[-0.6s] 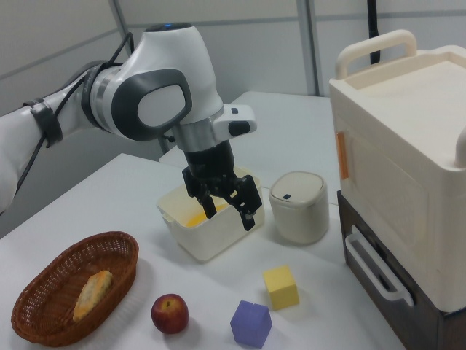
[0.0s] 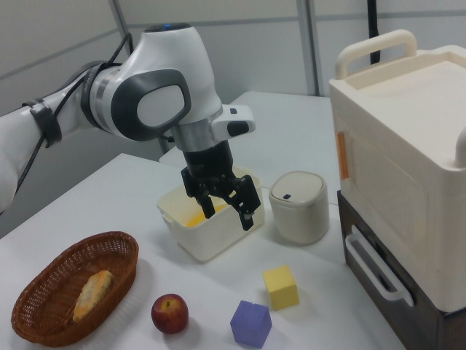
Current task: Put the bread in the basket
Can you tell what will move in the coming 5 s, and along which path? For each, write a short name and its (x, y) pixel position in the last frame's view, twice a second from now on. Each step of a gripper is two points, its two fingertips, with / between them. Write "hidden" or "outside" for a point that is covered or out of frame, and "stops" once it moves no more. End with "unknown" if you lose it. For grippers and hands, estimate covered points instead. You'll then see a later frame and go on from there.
gripper: (248, 227)/(213, 217) (238, 231)/(203, 221) (225, 247)/(190, 237) (210, 264)/(176, 255) (206, 270)/(172, 261) (201, 261)/(165, 253) (168, 285)/(131, 275) (160, 325)/(123, 313) outside/(126, 337) outside outside

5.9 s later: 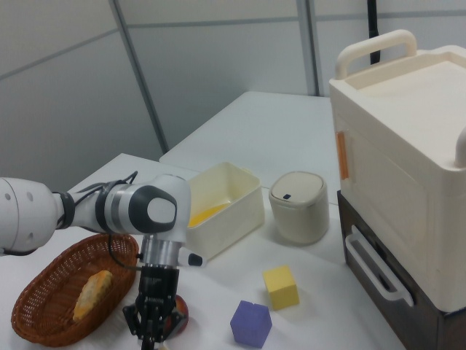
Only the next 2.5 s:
golden ridged bread roll: (157, 349) (120, 308) (83, 267) (81, 268) (80, 272) (79, 273)
gripper: outside (128, 306)/(124, 305) (87, 255)/(81, 254) (100, 244)/(72, 235) (166, 230)/(133, 224) (229, 237)/(193, 230)

